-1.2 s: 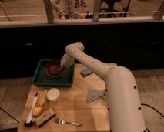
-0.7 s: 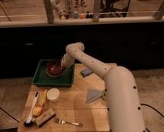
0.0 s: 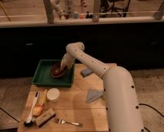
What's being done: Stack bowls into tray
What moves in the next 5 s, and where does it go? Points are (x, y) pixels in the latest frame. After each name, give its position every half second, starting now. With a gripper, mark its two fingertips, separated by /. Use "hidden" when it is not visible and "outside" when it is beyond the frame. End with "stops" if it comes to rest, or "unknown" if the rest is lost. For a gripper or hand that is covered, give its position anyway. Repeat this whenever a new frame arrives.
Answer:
dark red bowl: (59, 70) (62, 70) stops
robot's right gripper: (69, 70)/(55, 68) (69, 70)/(55, 68) (69, 68)/(54, 67) (68, 66)/(53, 65) (68, 65)/(53, 65) stops

